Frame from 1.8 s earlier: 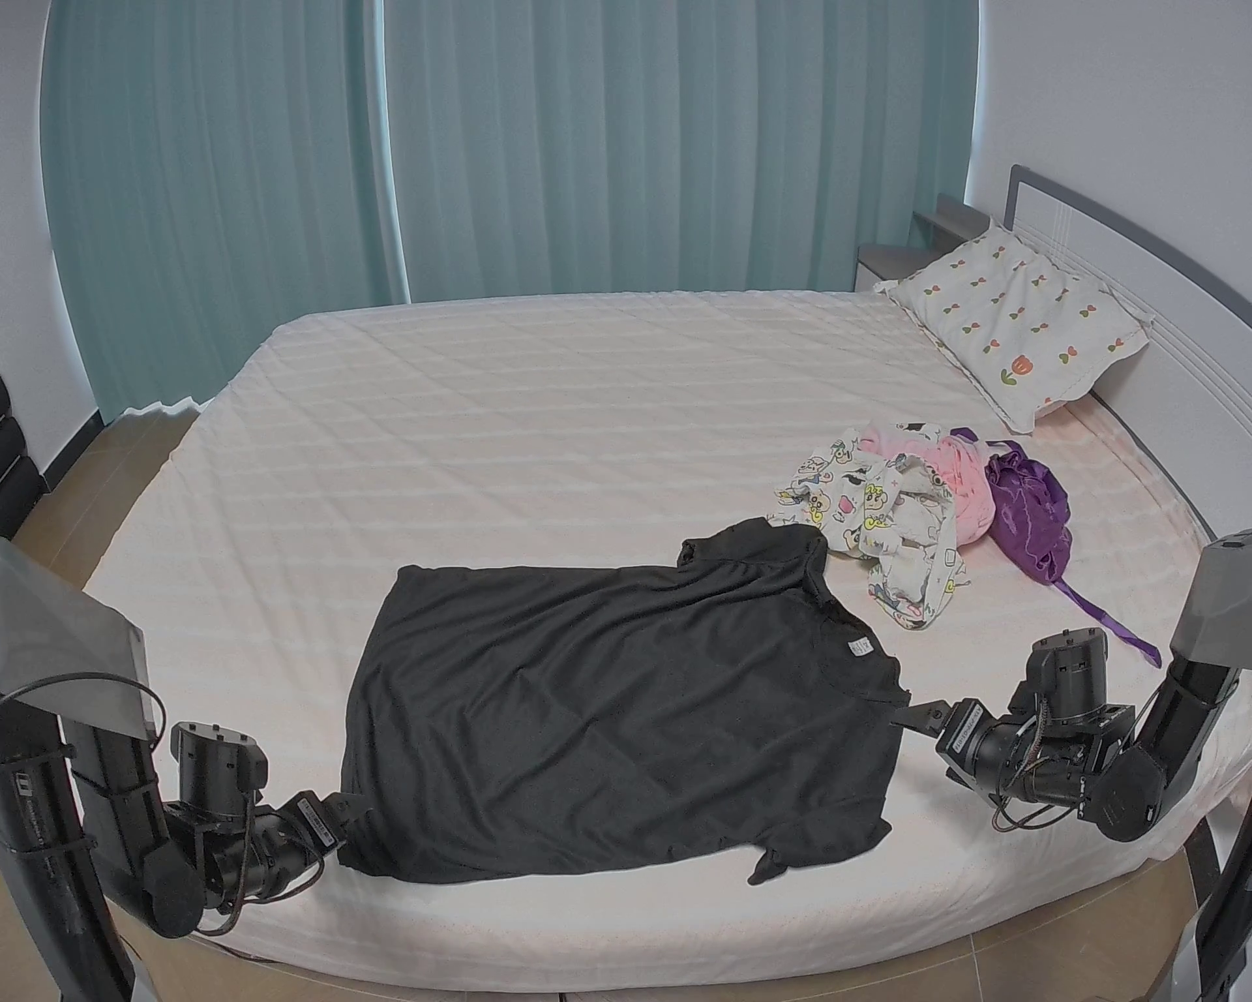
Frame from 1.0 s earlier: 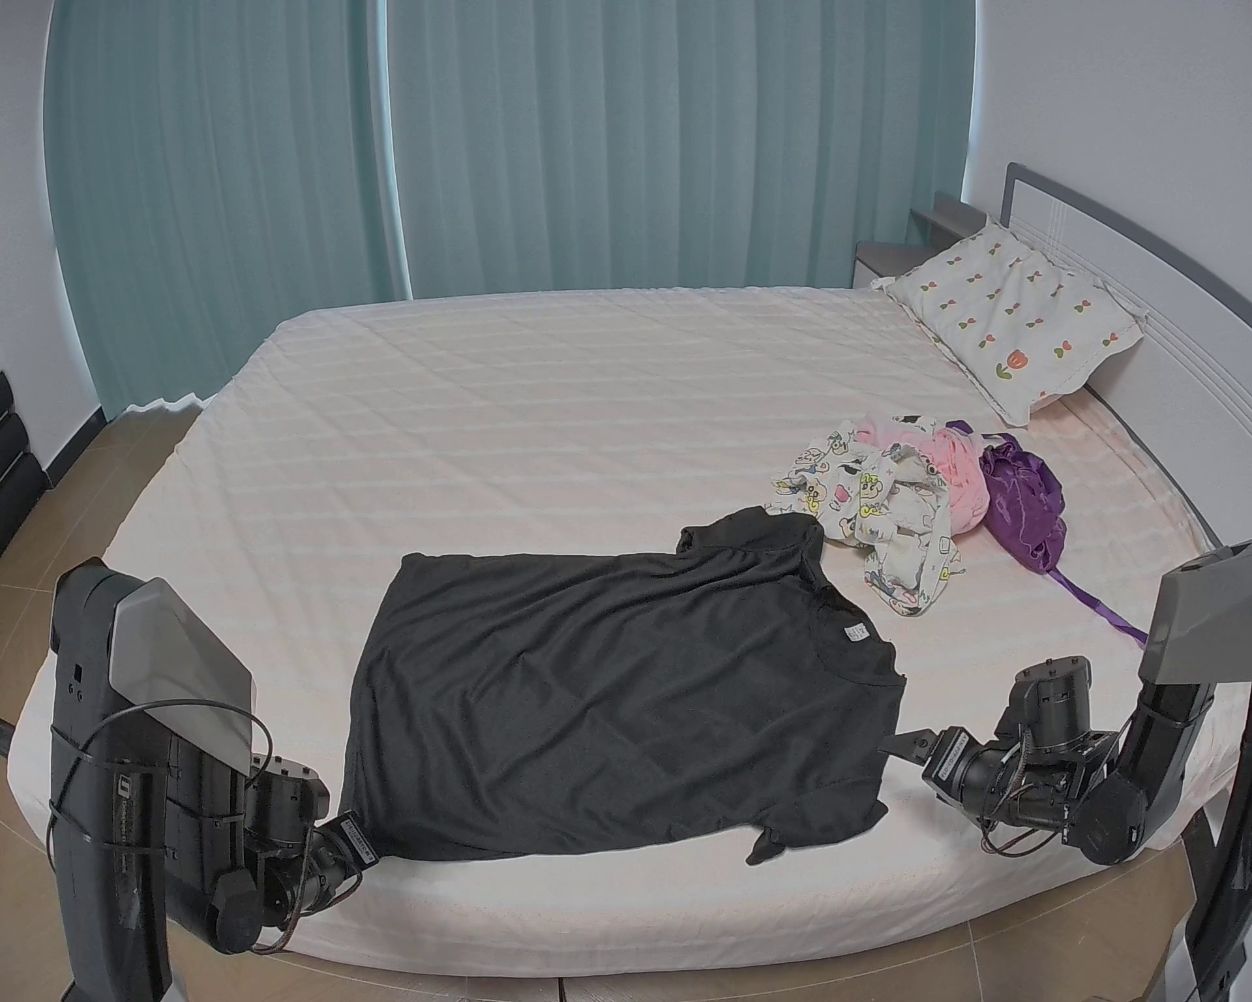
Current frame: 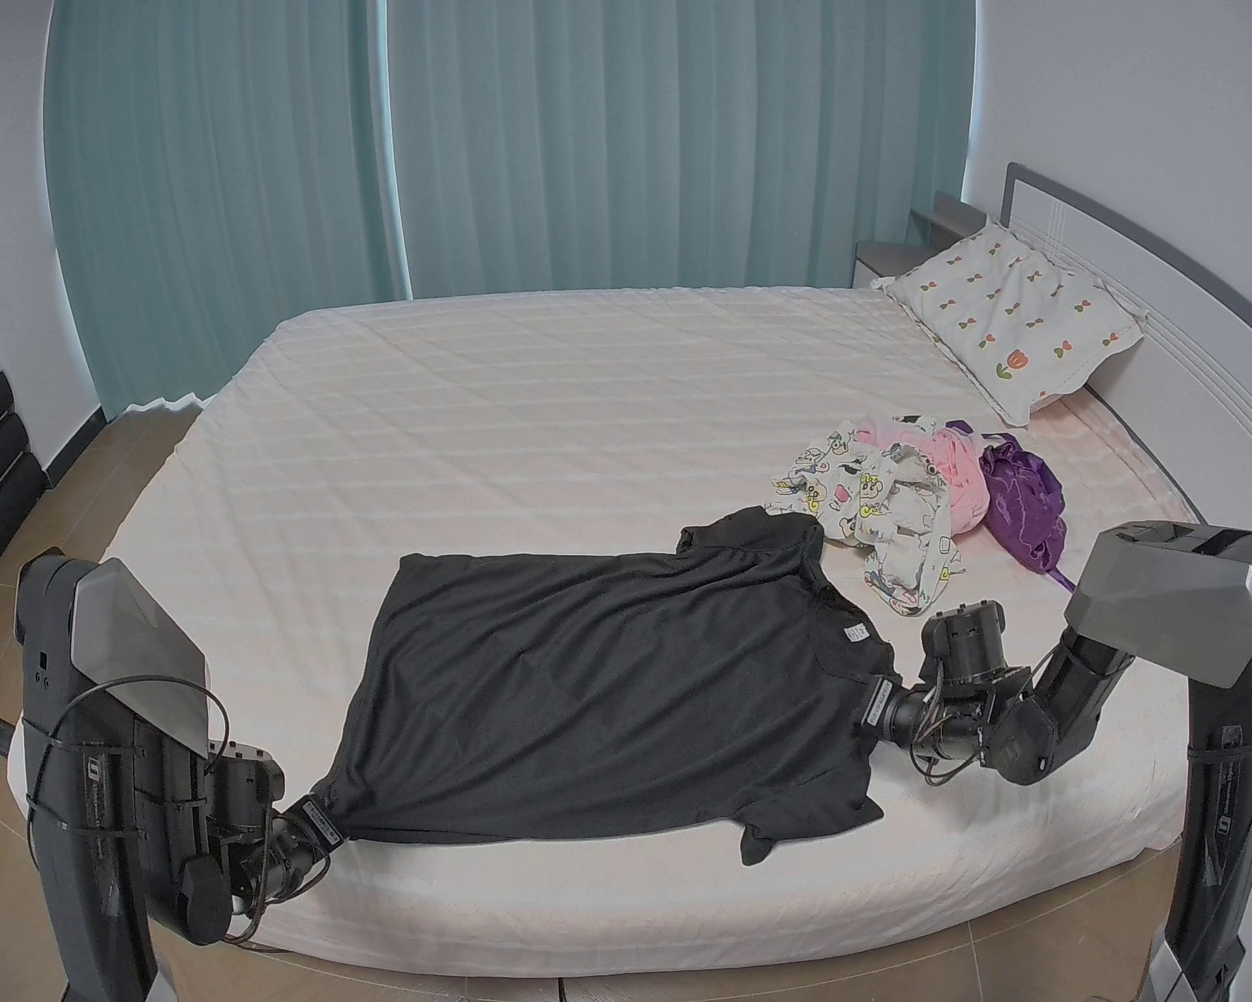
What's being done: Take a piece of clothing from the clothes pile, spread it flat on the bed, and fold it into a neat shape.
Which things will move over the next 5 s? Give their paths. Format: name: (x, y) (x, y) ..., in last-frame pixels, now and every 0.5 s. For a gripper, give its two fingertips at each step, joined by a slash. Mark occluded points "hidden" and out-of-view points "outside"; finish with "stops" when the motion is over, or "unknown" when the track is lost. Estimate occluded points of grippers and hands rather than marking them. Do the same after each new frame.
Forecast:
robot's right gripper: (855, 718)/(859, 720) (859, 681)/(869, 686) (829, 707)/(892, 735) (839, 647)/(842, 649) (813, 622)/(842, 641) (818, 643)/(877, 680) (788, 727)/(854, 754) (782, 751)/(852, 770) (802, 767)/(815, 770) (837, 780)/(841, 781) (898, 836)/(902, 836)

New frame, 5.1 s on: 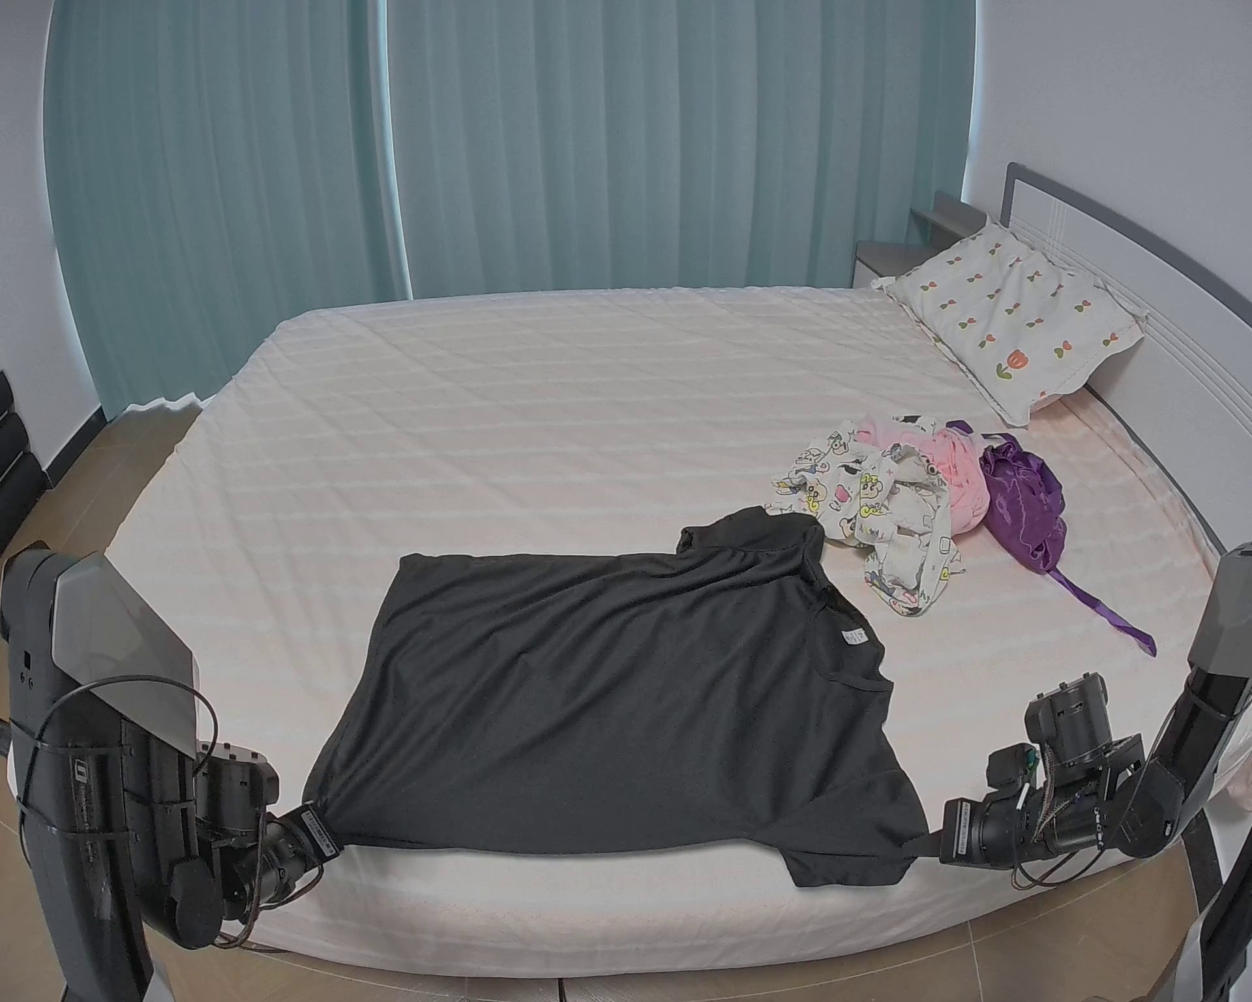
black t-shirt: (624, 705) (626, 732) (628, 746) (628, 746) (641, 746) (666, 749) (698, 766) (701, 786) (661, 792) (648, 803) (643, 816)
robot's left gripper: (312, 830)/(316, 828) (313, 891)/(318, 890) (297, 921)/(352, 913) (271, 865)/(348, 841) (269, 841)/(339, 806) (274, 846)/(342, 810) (285, 850)/(352, 812) (293, 856)/(358, 815) (301, 851)/(365, 807) (301, 840)/(361, 793) (301, 797)/(359, 745)
robot's right gripper: (904, 846)/(908, 847) (924, 883)/(928, 883) (903, 904)/(959, 901) (921, 839)/(981, 854) (923, 789)/(973, 826) (921, 797)/(970, 837) (920, 800)/(970, 839) (916, 804)/(966, 841) stops

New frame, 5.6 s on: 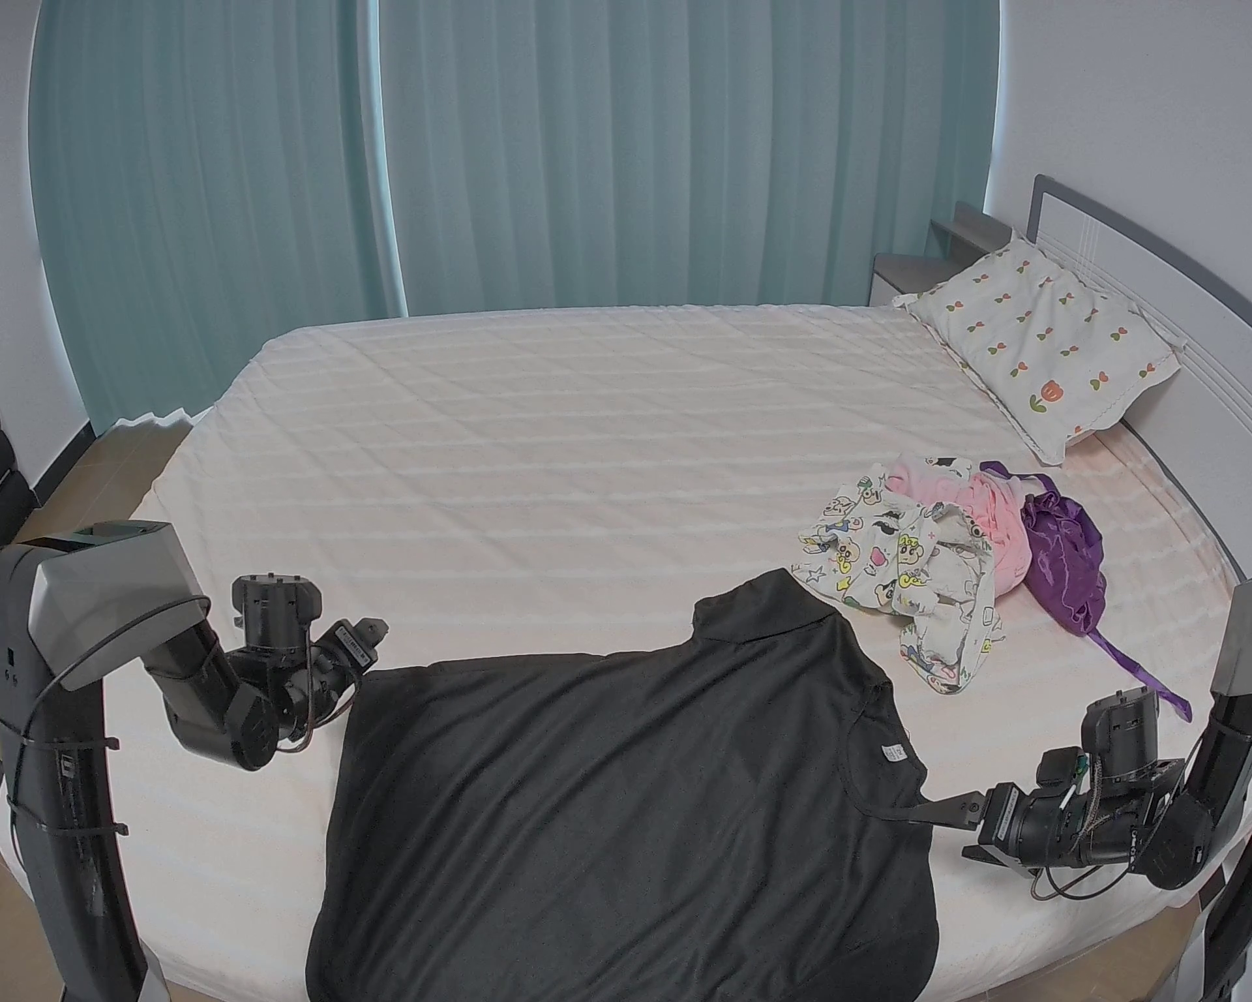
black t-shirt: (638, 832) (638, 832) (638, 832) (638, 832) (638, 832) (633, 829) (626, 825) (626, 819) (626, 807) (626, 795) (625, 757)
robot's left gripper: (325, 682)/(381, 630) (340, 680)/(398, 638) (358, 654)/(361, 652) (337, 645)/(343, 641) (341, 686)/(397, 643) (367, 664)/(372, 662) (333, 625)/(337, 623) (325, 628)/(344, 613) (291, 675)/(345, 628) (278, 765)/(332, 716) (283, 835)/(338, 789)

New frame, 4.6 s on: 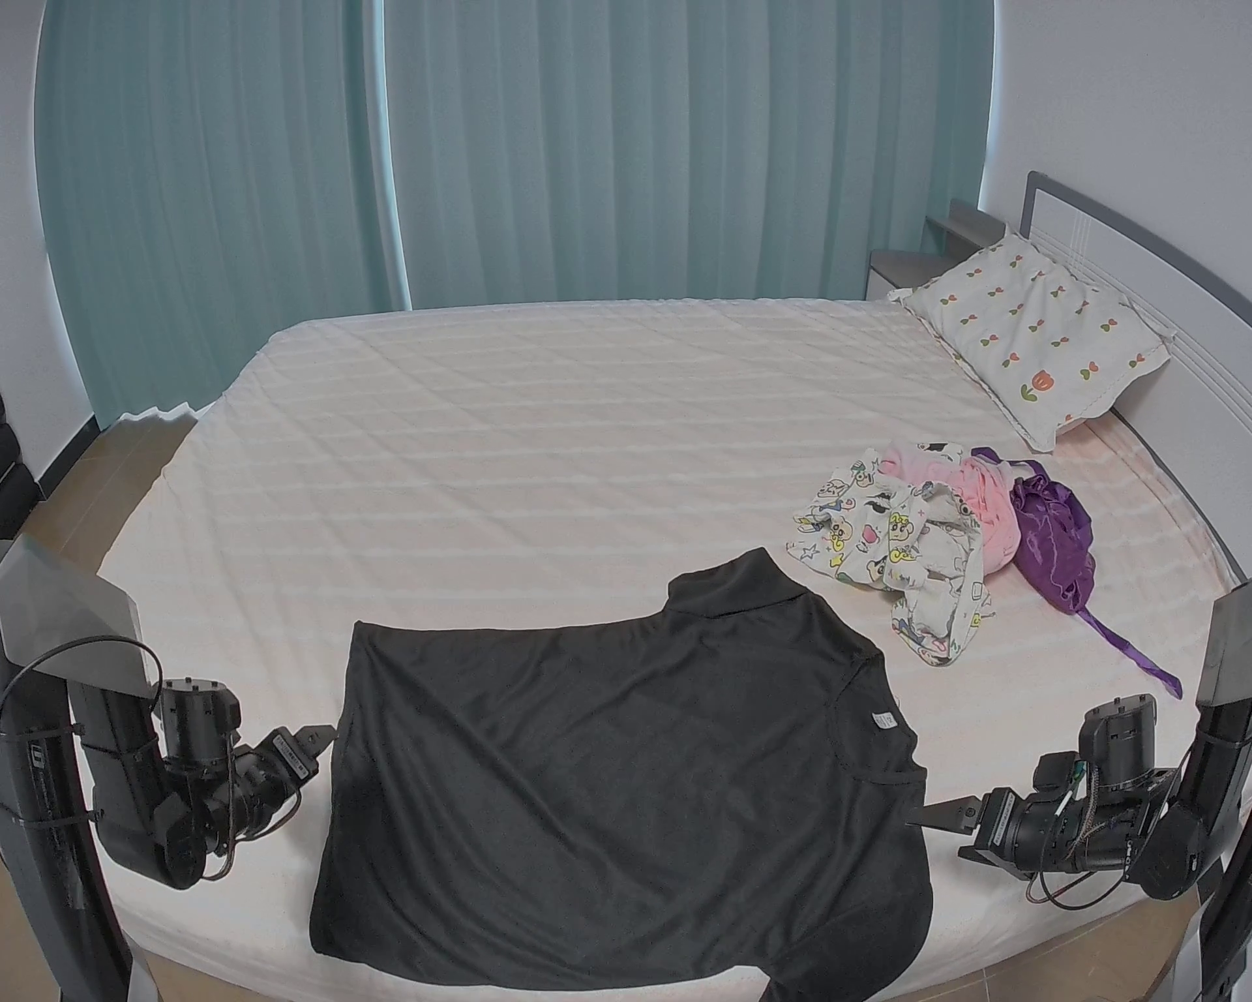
black t-shirt: (626, 793) (626, 752) (628, 726) (630, 710) (630, 710) (630, 707) (629, 700) (628, 692) stops
robot's left gripper: (277, 781)/(331, 732) (288, 847)/(344, 803) (310, 845)/(372, 806) (338, 836)/(358, 826) (343, 845)/(346, 843) (346, 842)/(350, 840) (342, 837)/(346, 834) (341, 825)/(345, 823) stops
robot's right gripper: (911, 815)/(962, 848) (910, 816)/(960, 849) (910, 815)/(960, 848) (910, 813)/(959, 846) (898, 775)/(953, 808) (854, 762)/(915, 788) (882, 722)/(886, 724) (856, 680)/(890, 684) (873, 703)/(933, 729) (835, 814)/(905, 833) (823, 834)/(896, 847)

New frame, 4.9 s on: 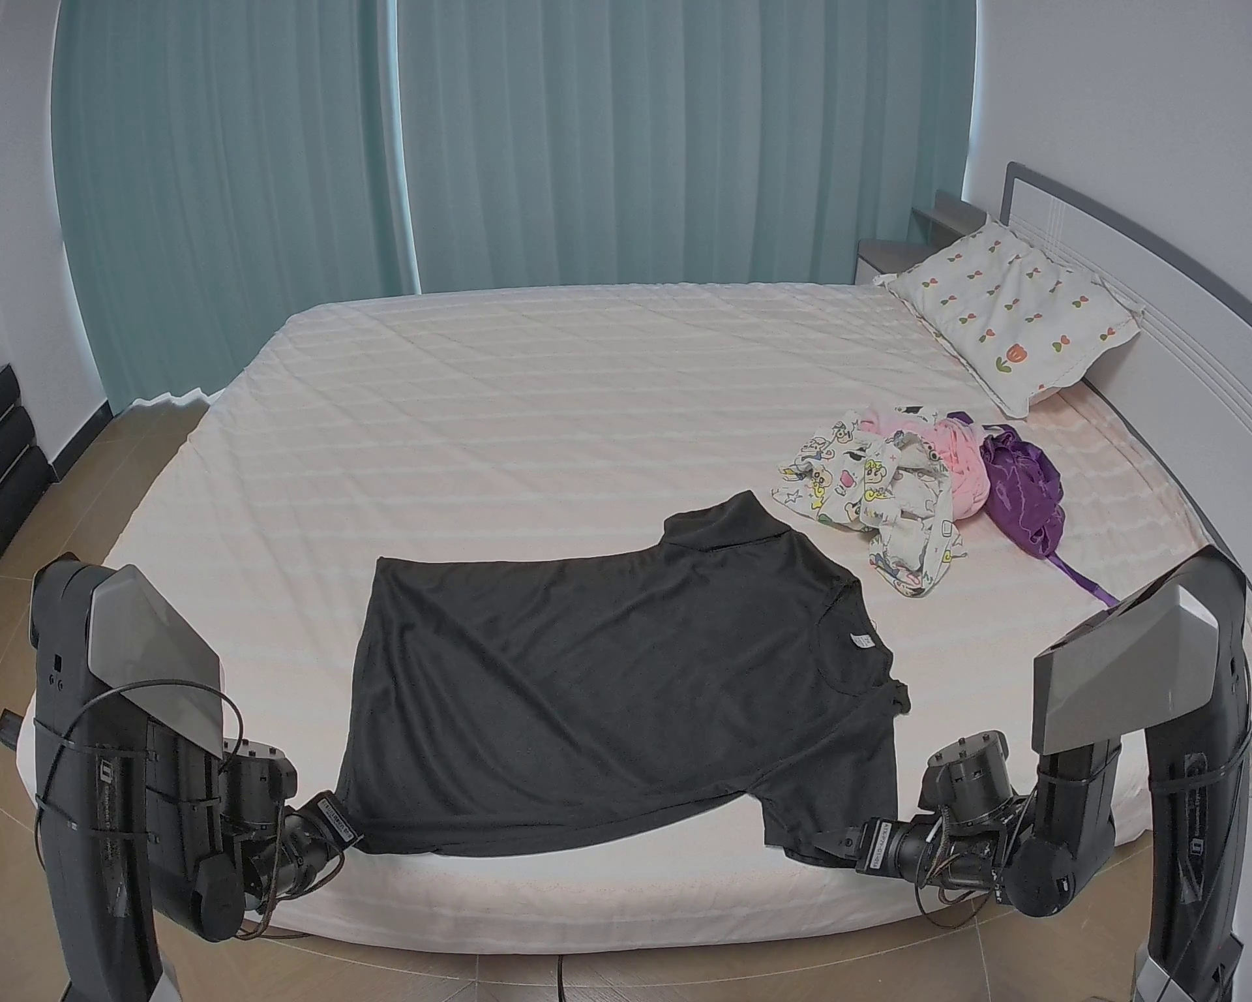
black t-shirt: (628, 689) (628, 689) (634, 699) (634, 707) (631, 728) (631, 752) (630, 741) (627, 721) (625, 707) (623, 698) (622, 694)
robot's left gripper: (342, 824)/(345, 822) (341, 824)/(345, 821) (334, 814)/(337, 811) (307, 814)/(311, 812) (302, 866)/(307, 865) (302, 920)/(306, 920) (304, 901)/(309, 900) (290, 808)/(295, 806) (306, 772)/(311, 770) (318, 740)/(322, 739) (336, 723)/(340, 721)
robot's right gripper: (822, 835)/(895, 847) (862, 849)/(866, 849) (913, 848)/(917, 849) (944, 855)/(948, 855) (961, 887)/(964, 886) (975, 906)/(979, 905) (979, 888)/(982, 888) (961, 790)/(966, 790) (946, 714)/(950, 714) (921, 683)/(925, 684) (902, 673)/(906, 675)

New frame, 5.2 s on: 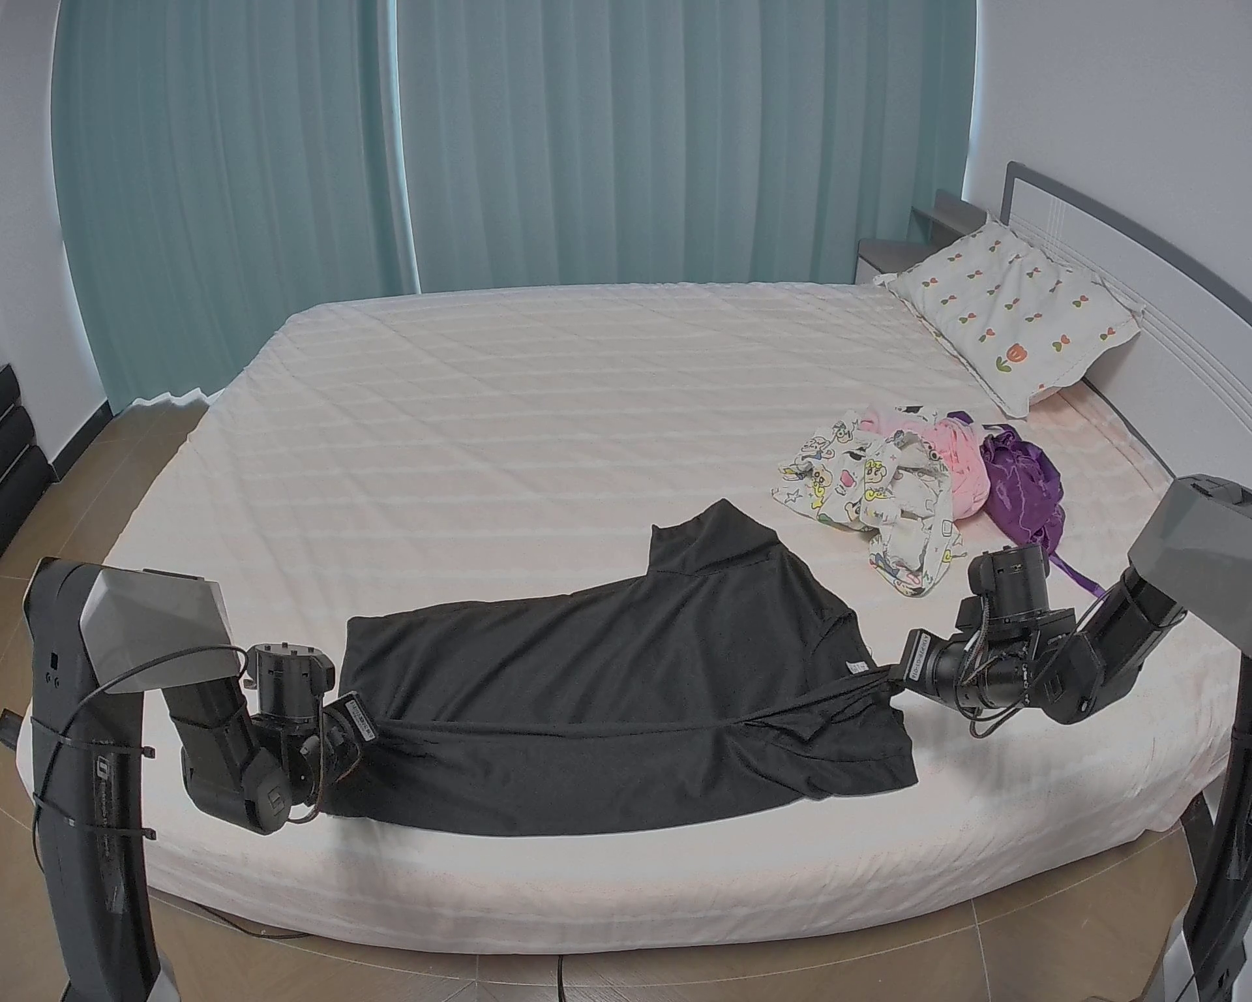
robot's left gripper: (340, 718)/(346, 715) (298, 732)/(359, 692) (290, 767)/(338, 710) (292, 784)/(339, 727) (291, 780)/(336, 722) (292, 784)/(338, 727) stops
robot's right gripper: (893, 672)/(897, 674) (856, 641)/(910, 693) (818, 631)/(870, 688) (807, 652)/(860, 705) (832, 679)/(835, 682) (846, 669)/(849, 672) (801, 650)/(860, 698) (822, 686)/(825, 689) (836, 667)/(839, 669) (849, 693)/(852, 696) (831, 722)/(906, 765)

